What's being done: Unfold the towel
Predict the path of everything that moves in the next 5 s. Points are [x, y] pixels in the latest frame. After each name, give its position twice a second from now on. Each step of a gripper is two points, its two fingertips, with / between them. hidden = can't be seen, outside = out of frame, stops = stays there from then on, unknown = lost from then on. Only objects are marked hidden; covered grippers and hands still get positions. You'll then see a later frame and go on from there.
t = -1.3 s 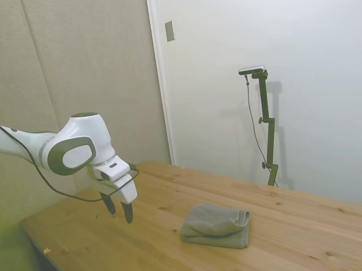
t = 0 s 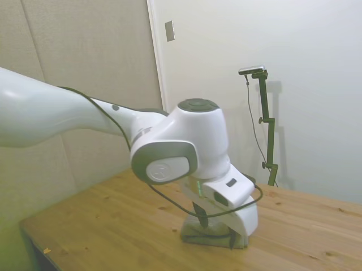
gray towel: [216, 226] [216, 226] [216, 226] [216, 226] [216, 226] [216, 226] [216, 226] [210, 222] [200, 219] [193, 221] [184, 222]
gripper: [232, 246]/[207, 226] [249, 243]/[223, 223] [244, 237]/[219, 218] [240, 235]/[217, 218] [240, 235]/[219, 219] [236, 231]/[223, 222] [230, 227]/[229, 226] [211, 195]/[211, 195] [172, 188]/[172, 188] [148, 196]/[148, 196] [137, 201]/[137, 201]

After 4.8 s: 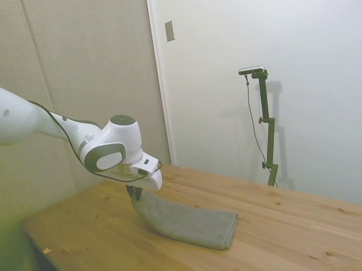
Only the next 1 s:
gripper: [138, 199]/[138, 199] [139, 202]/[135, 201] [158, 199]/[147, 197]

